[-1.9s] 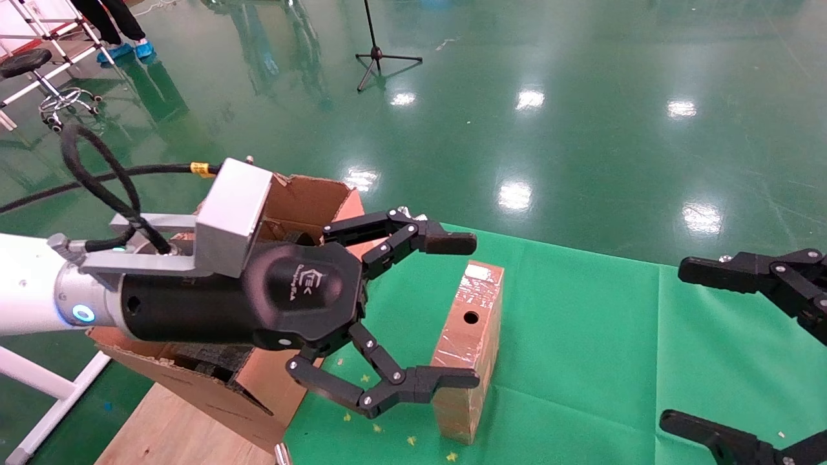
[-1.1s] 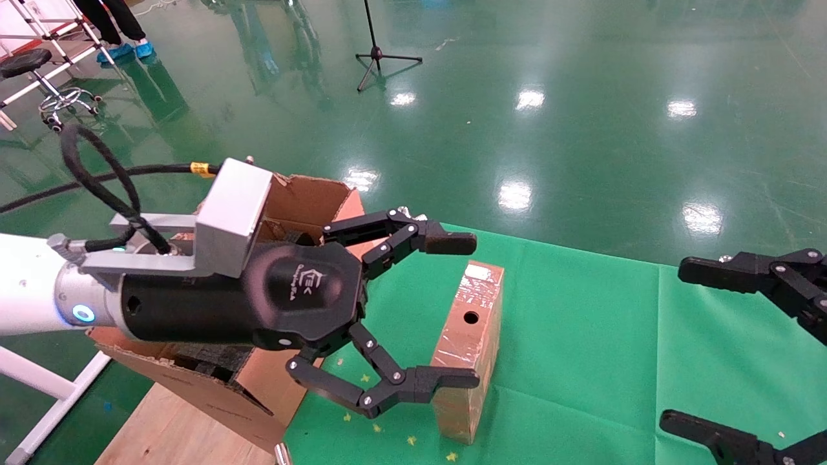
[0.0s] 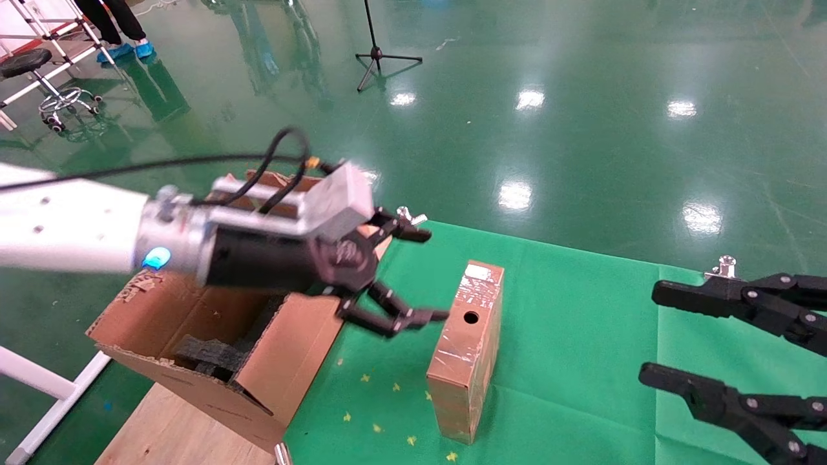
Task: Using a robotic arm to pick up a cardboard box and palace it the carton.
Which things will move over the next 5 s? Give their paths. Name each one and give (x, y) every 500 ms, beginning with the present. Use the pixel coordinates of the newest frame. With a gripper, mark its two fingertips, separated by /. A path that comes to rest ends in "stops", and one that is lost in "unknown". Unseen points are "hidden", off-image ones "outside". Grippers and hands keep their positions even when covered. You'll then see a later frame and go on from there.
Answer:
small taped cardboard box: (467, 351) (467, 351) (473, 352) (480, 352) (479, 353) (470, 352) (467, 351) (465, 351) (473, 350) (451, 292) (273, 150)
robot's left gripper: (443, 324)/(436, 255) (491, 291)/(467, 239) (531, 297)/(484, 260) (525, 288)/(474, 255) (510, 291)/(458, 260) (504, 324)/(455, 289) (502, 354)/(455, 315) (500, 355)/(456, 316) (499, 349)/(466, 318) (469, 262)/(459, 243) (244, 118)/(236, 108)
robot's right gripper: (765, 436)/(777, 338) (755, 400)/(760, 361) (754, 383)/(755, 375) (754, 383)/(755, 376) (754, 383)/(755, 376) (754, 383)/(755, 376) (754, 383)/(755, 375) (754, 389)/(757, 370) (759, 418)/(768, 348) (777, 459)/(791, 327) outside/(804, 320)

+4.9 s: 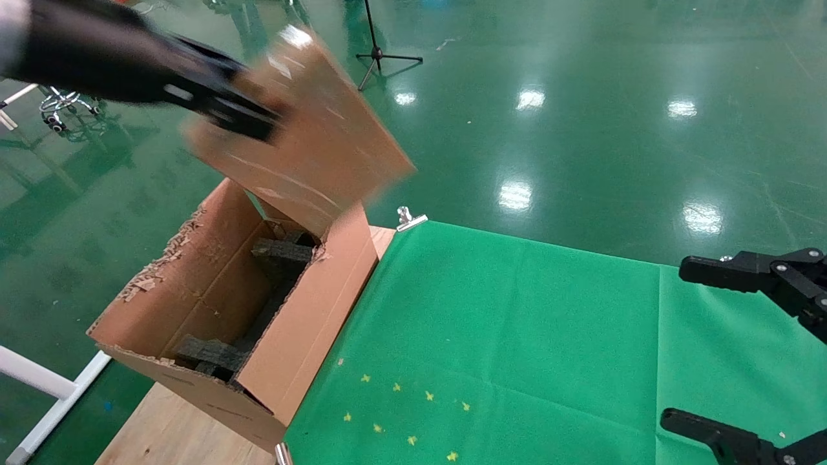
small taped cardboard box: (298, 136) (172, 209) (178, 230) (187, 252) (200, 275) (214, 298) (218, 303) (235, 312) (246, 318) stops
robot's left gripper: (290, 125)/(283, 114) (173, 176)/(166, 170) (175, 213)/(167, 209) (188, 227)/(180, 224) (207, 270)/(201, 267) (219, 295)/(212, 292) (221, 294)/(210, 289) (229, 261)/(206, 251) (243, 225)/(212, 205) (293, 234)/(262, 210) (365, 245)/(340, 216)

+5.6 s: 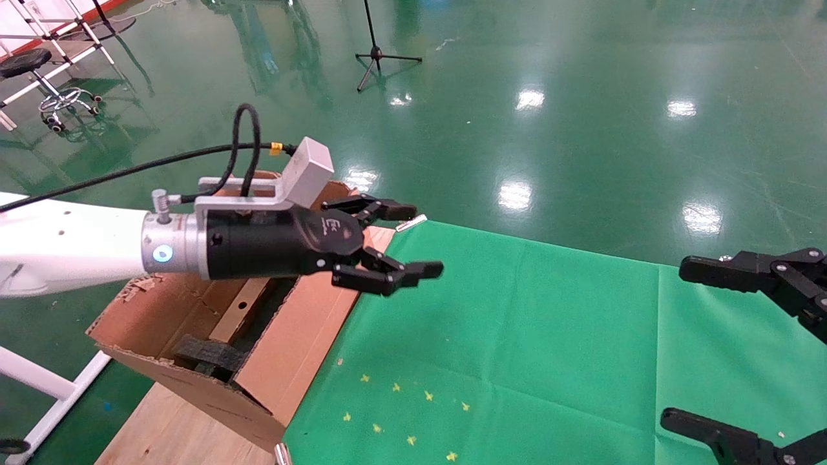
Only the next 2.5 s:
robot's left gripper: (430, 272)/(413, 222) (456, 347)/(454, 252) (451, 407)/(461, 281) (453, 393)/(460, 274) stops

